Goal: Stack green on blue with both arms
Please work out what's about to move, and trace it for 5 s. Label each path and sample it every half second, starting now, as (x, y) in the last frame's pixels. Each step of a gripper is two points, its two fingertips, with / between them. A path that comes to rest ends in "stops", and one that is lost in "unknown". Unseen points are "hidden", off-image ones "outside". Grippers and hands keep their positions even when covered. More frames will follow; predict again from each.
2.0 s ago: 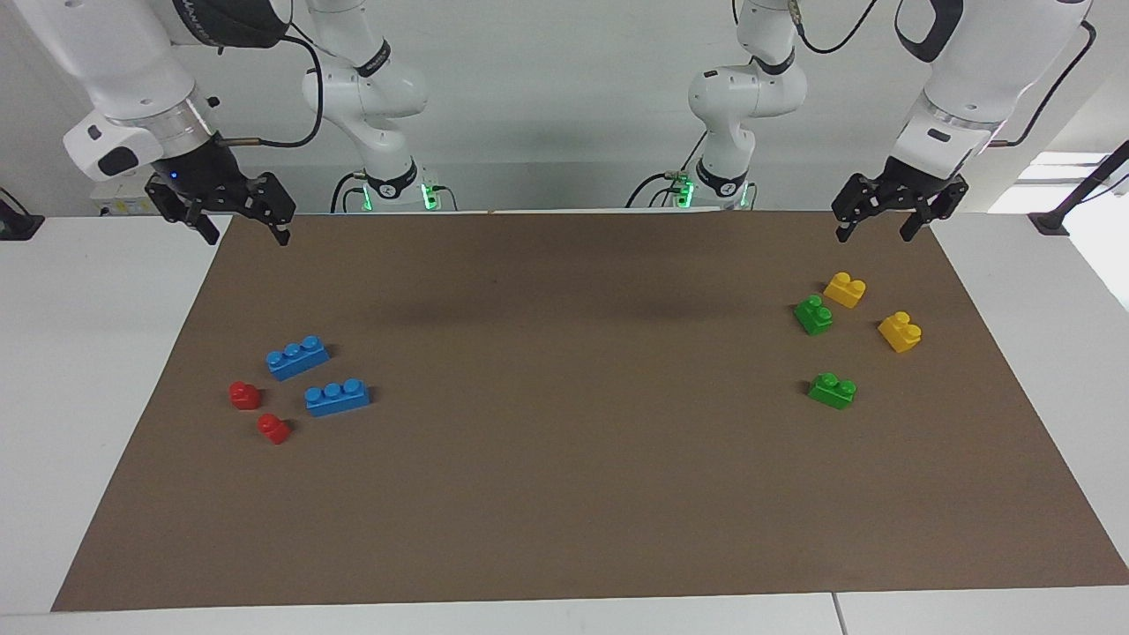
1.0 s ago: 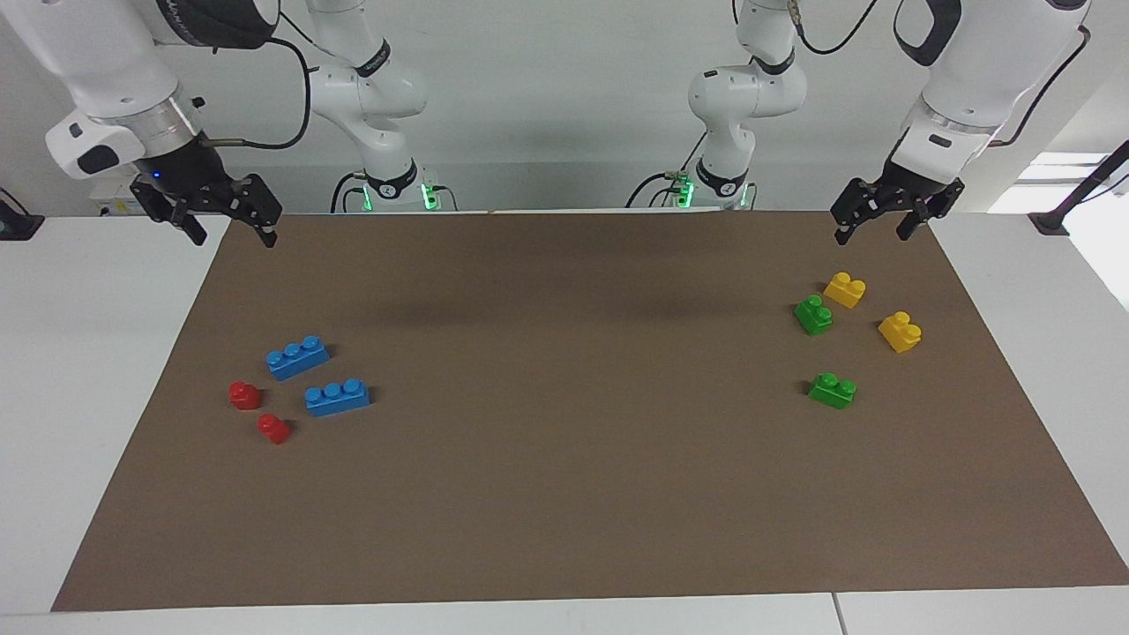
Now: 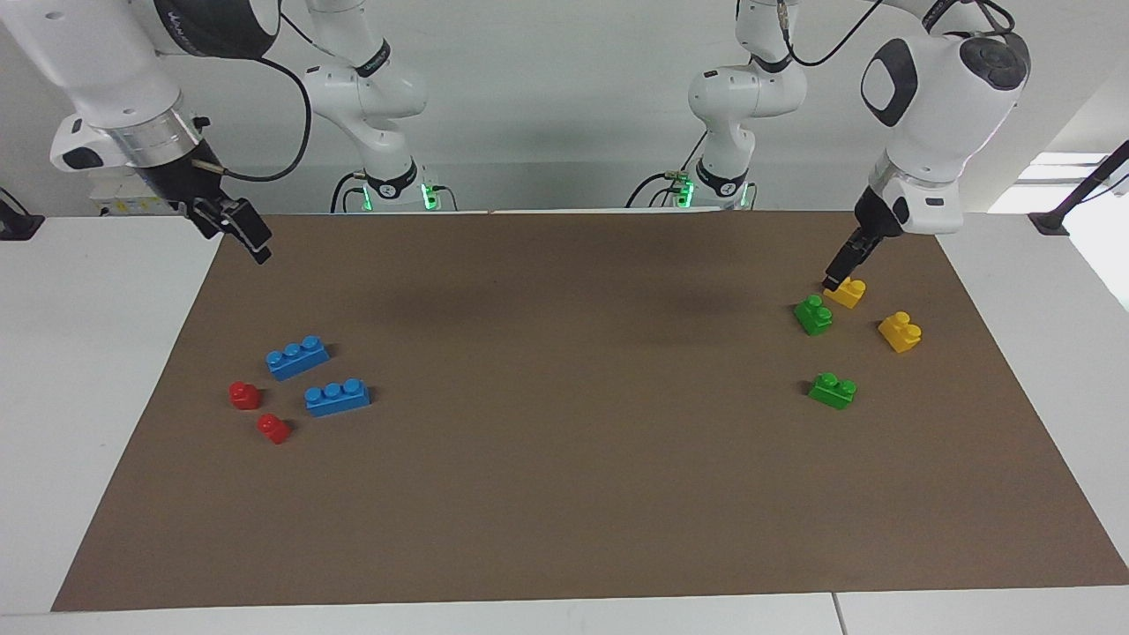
robot's left gripper: (833, 286)/(859, 256) (833, 333)/(847, 298) (833, 374)/(841, 338) (840, 394)/(845, 356) (844, 408)/(847, 370) (845, 414)/(847, 375) (842, 418)/(843, 379) (843, 419)/(843, 380) (841, 414)/(842, 390) stops
robot's right gripper: (214, 235)/(262, 258) (263, 237)/(280, 276) (284, 258)/(284, 302) (300, 293)/(301, 339) (305, 321)/(306, 367) (306, 339)/(308, 383) (305, 351)/(308, 393) (309, 365)/(312, 406) (316, 366)/(319, 406) (316, 369)/(320, 409) (312, 381)/(315, 420)

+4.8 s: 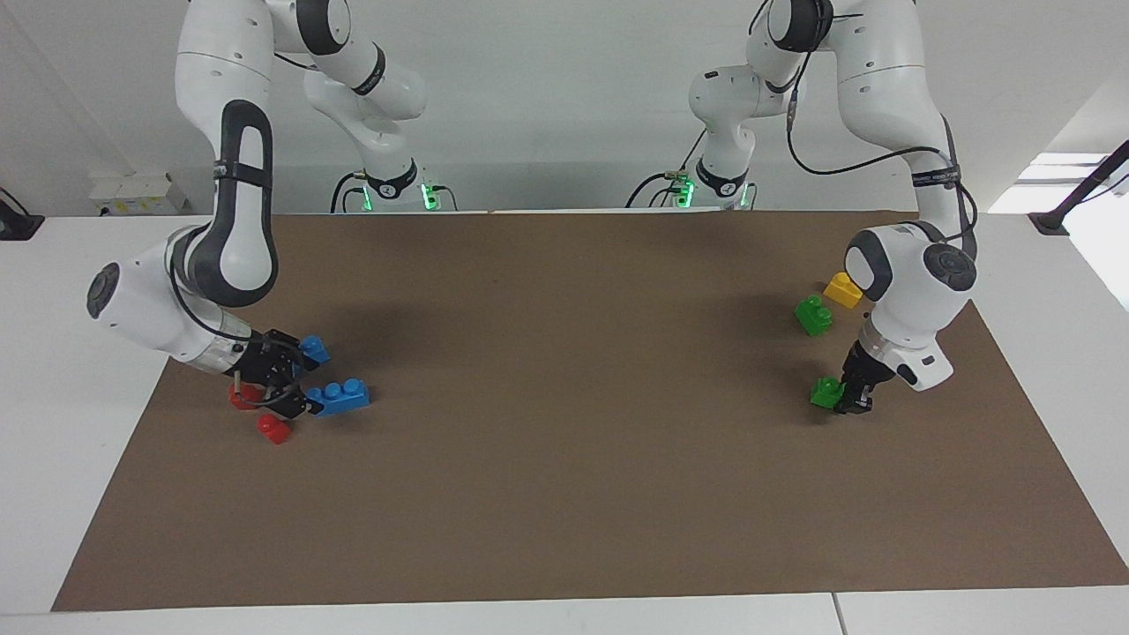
long blue brick: (337, 397) (337, 397) (337, 397) (338, 395) (341, 393) (361, 395) (437, 392) (489, 390) (523, 388) (548, 382) (552, 379)
green brick: (833, 395) (826, 384) (788, 365) (754, 341) (718, 321) (696, 315) (687, 312) (664, 308) (642, 305) (627, 310) (607, 323)
robot's left gripper: (845, 412)/(845, 397) (838, 403)/(839, 388) (801, 384)/(801, 368) (778, 355)/(777, 338) (733, 337)/(730, 320) (708, 331)/(705, 314) (704, 330)/(701, 313) (682, 325)/(679, 309) (656, 320)/(653, 304) (642, 326)/(639, 310) (623, 339)/(620, 324)
robot's right gripper: (313, 376)/(316, 415) (313, 385)/(316, 424) (317, 387)/(319, 424) (319, 392)/(320, 421) (322, 401)/(324, 415) (337, 402)/(339, 416) (414, 393)/(415, 409) (473, 391)/(473, 407) (502, 387)/(502, 403) (531, 381)/(531, 396) (532, 379)/(532, 393)

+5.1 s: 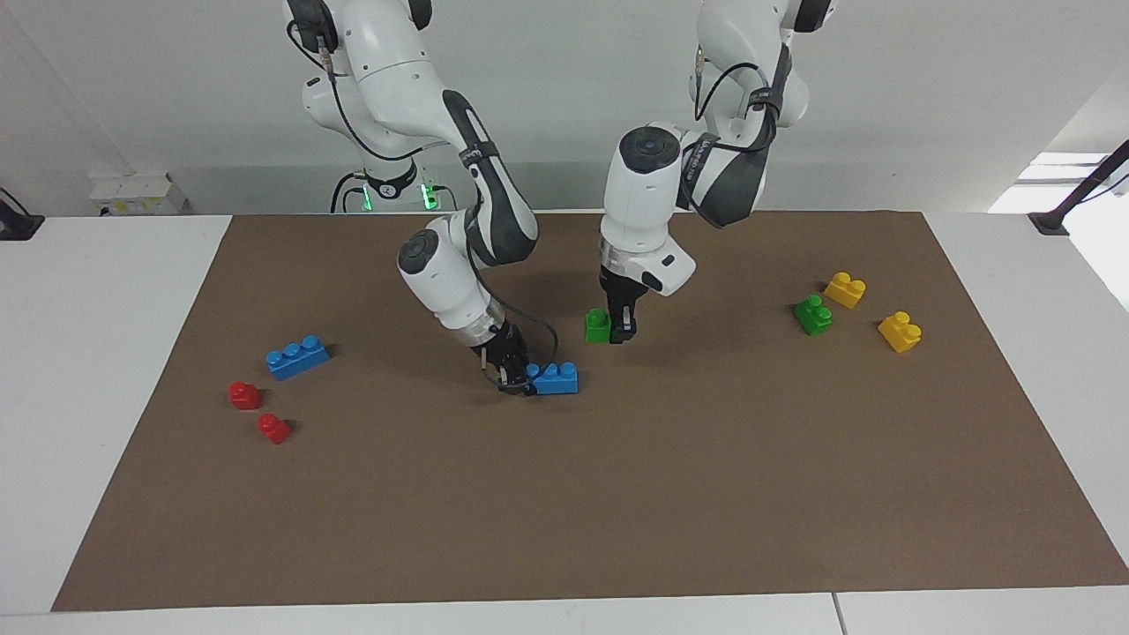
green brick: (602, 326) (578, 342) (572, 348) (564, 356) (559, 360) (558, 363) stops
robot's left gripper: (617, 343)/(615, 327) (589, 362)/(587, 347) (576, 368)/(574, 353) (574, 373)/(572, 359) (571, 377)/(569, 363) (571, 377)/(569, 364) (574, 380)/(571, 364) (582, 387)/(577, 350) (632, 375)/(625, 337) (680, 373)/(677, 332) (750, 370)/(750, 326)
robot's right gripper: (532, 379)/(532, 393) (532, 379)/(532, 393) (532, 379)/(531, 393) (532, 379)/(531, 393) (532, 379)/(531, 393) (532, 379)/(531, 393) (532, 379)/(531, 393) (532, 379)/(531, 393) (525, 371)/(524, 406) (504, 377)/(502, 413) (462, 383)/(467, 419)

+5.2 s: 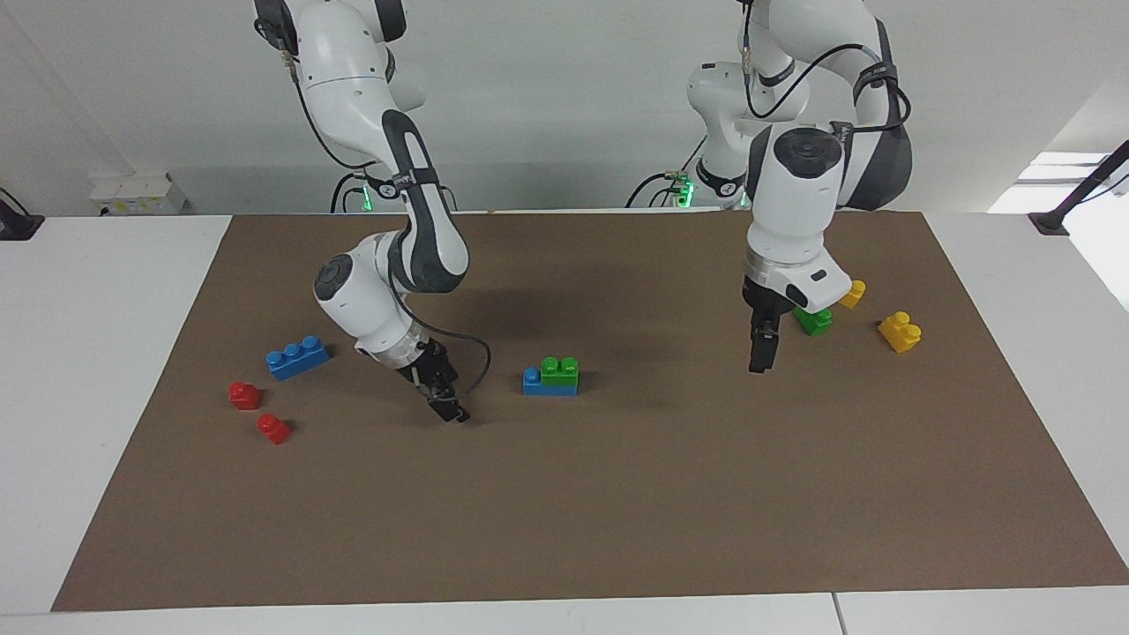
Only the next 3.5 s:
robot's left gripper: (778, 366)/(781, 323) (841, 330)/(861, 293) (875, 284)/(921, 264) (862, 252)/(918, 247) stops
robot's right gripper: (449, 384)/(460, 417) (400, 377)/(420, 408) (352, 362)/(383, 392) (318, 349)/(365, 367) (282, 295)/(344, 298) (231, 251)/(297, 250) (208, 232)/(276, 232) (207, 232)/(274, 233)

